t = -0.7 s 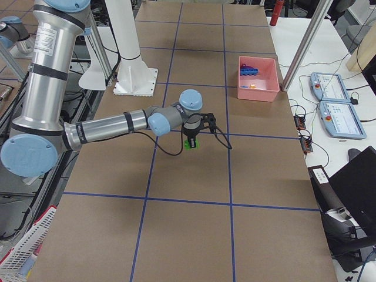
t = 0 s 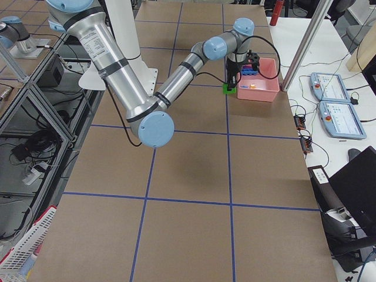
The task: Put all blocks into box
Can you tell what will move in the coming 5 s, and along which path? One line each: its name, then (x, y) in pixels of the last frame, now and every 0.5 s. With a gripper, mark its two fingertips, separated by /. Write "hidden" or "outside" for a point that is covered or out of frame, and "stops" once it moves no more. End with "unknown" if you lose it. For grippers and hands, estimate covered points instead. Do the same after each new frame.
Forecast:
green block: (230, 89) (244, 72) (254, 62) (254, 65) (252, 72) (248, 79) (248, 79) (248, 79) hidden hidden hidden
robot's right gripper: (228, 86)/(228, 91) (245, 60)/(245, 64) (255, 60)/(256, 64) (256, 65)/(256, 68) (253, 62)/(253, 67) (253, 56)/(252, 65) (255, 53)/(255, 62) (260, 59)/(259, 70) (253, 95)/(254, 109) (240, 126)/(243, 143) (219, 151)/(221, 170)

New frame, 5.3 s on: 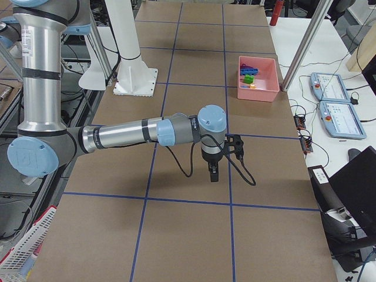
robot's right gripper: (211, 159)/(214, 179) (205, 166)/(207, 185) (204, 165)/(206, 184) (201, 167)/(203, 186) stops

